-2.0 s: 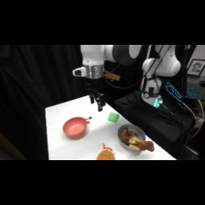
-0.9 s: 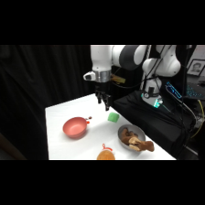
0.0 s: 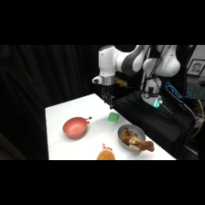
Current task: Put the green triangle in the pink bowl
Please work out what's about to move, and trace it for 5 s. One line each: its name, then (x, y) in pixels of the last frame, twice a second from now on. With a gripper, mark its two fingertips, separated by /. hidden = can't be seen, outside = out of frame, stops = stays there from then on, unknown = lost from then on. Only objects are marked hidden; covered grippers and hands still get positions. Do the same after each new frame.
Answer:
green foam triangle: (113, 117) (113, 117) (113, 117) (113, 117) (113, 117) (113, 117) (113, 117) (113, 117) (112, 116) (111, 112) (111, 106)
black robot gripper: (105, 102)/(111, 109) (109, 103)/(114, 110) (110, 105)/(115, 111) (110, 107)/(115, 113) (111, 109)/(115, 115) (112, 112)/(115, 116) (112, 114)/(115, 117) (113, 115)/(114, 117) (112, 114)/(113, 116) (111, 109)/(112, 111) (111, 104)/(112, 106)

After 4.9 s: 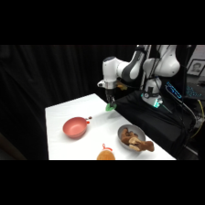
green foam triangle: (111, 107) (109, 100) (106, 96) (100, 94) (89, 95) (81, 99) (74, 103) (73, 109) (73, 115) (73, 119) (74, 123)
black robot gripper: (111, 105)/(112, 107) (109, 98)/(110, 100) (106, 93)/(107, 95) (100, 91)/(100, 93) (90, 92)/(90, 94) (82, 96)/(82, 98) (74, 100)/(75, 102) (73, 107)/(74, 109) (72, 113)/(73, 116) (73, 117)/(74, 120) (73, 120)/(75, 123)

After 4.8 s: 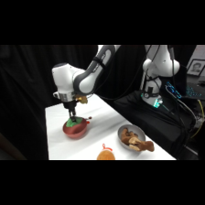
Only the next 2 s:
green foam triangle: (74, 122) (74, 124) (75, 127) (75, 129) (75, 129)
black robot gripper: (73, 119)/(74, 122) (74, 122)/(75, 124) (74, 122)/(75, 126) (72, 118)/(74, 126) (72, 115)/(74, 124)

